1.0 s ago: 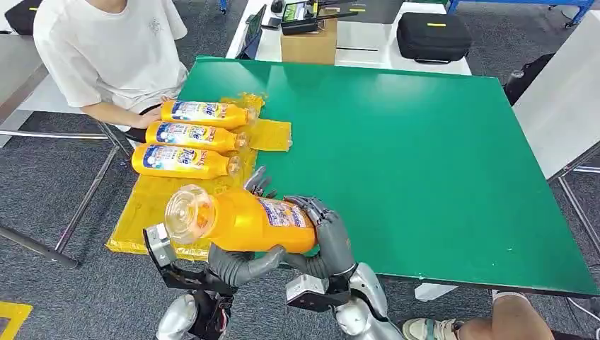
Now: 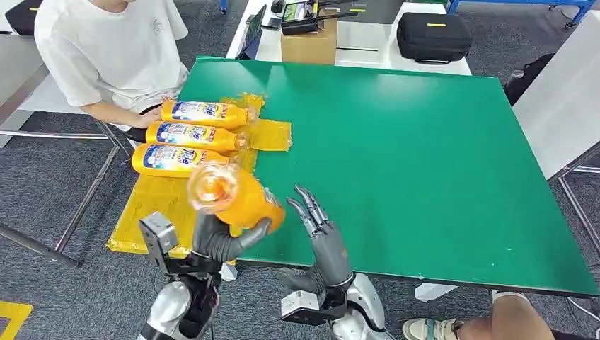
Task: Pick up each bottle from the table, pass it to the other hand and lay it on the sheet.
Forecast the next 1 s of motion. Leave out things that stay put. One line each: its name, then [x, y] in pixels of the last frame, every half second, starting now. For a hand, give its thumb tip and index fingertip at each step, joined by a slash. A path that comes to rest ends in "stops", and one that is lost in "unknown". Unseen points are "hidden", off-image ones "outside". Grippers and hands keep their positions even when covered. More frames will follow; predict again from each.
orange detergent bottle: [236, 199] [206, 188] [178, 205]
left robot hand: [269, 222]/[228, 180] [208, 203]/[209, 169] [184, 214]/[187, 187]
right robot hand: [280, 271]/[287, 199] [297, 272]/[293, 200] [298, 273]/[292, 201]
person's right hand: [165, 107]/[169, 117] [165, 106]/[169, 116] [169, 94]/[175, 98]

